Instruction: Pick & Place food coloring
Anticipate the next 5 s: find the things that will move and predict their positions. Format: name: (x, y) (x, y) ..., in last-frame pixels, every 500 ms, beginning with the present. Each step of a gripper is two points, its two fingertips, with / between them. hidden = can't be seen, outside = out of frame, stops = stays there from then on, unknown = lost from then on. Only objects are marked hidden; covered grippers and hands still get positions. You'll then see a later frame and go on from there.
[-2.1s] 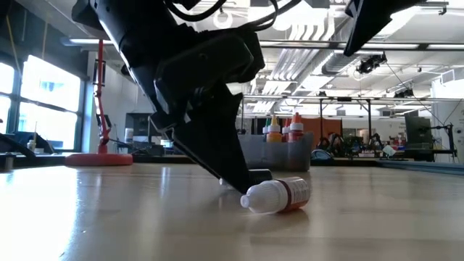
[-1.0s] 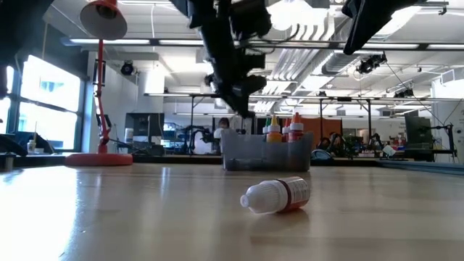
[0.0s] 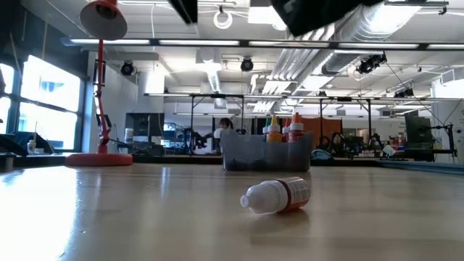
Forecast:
red food coloring bottle with white cap: (277, 195) (277, 195) (277, 195) (262, 194) (252, 175) (243, 152) (239, 129) (246, 113) (244, 113) (254, 150) (257, 159)
robot's left gripper: (192, 30)/(199, 30) outside outside outside outside outside outside outside outside outside outside
robot's right gripper: (327, 10)/(296, 24) (311, 87)/(273, 96) (283, 125)/(256, 132) (278, 173)/(253, 171) (269, 175)/(250, 174) (255, 210)/(245, 203) (233, 113)/(231, 112) (246, 116)/(248, 116) (241, 113)/(243, 113) (239, 112)/(243, 110) (264, 48)/(267, 49)

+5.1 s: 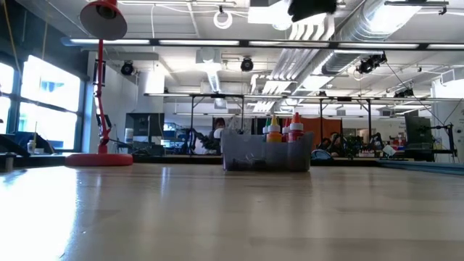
robot's left gripper: outside (116, 37)/(112, 30) (107, 41)/(94, 30) (102, 58)/(88, 49) stops
robot's right gripper: (281, 21)/(285, 25) (360, 7)/(353, 17) (380, 25)/(369, 36) (375, 52)/(365, 61) (375, 66)/(365, 74) (376, 68)/(365, 76) stops

